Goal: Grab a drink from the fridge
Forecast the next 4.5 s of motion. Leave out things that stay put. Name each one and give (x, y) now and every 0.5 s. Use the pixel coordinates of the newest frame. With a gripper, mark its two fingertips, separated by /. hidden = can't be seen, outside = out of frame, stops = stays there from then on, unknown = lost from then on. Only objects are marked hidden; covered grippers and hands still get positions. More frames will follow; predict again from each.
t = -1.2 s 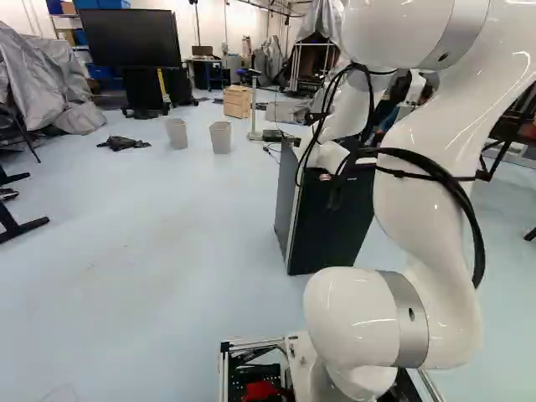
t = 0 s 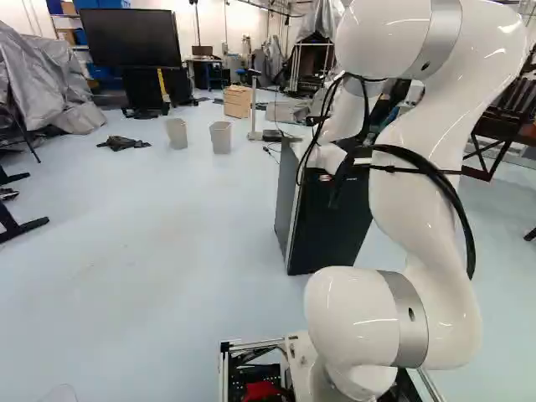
robot's right gripper: (309, 141)/(320, 141) (310, 134)/(322, 134) (311, 128)/(323, 129) (309, 130)/(321, 130) (305, 134)/(317, 134) (298, 143)/(310, 143) (292, 158)/(305, 158) (289, 170)/(302, 170) (287, 178)/(301, 177) (287, 179)/(301, 178)

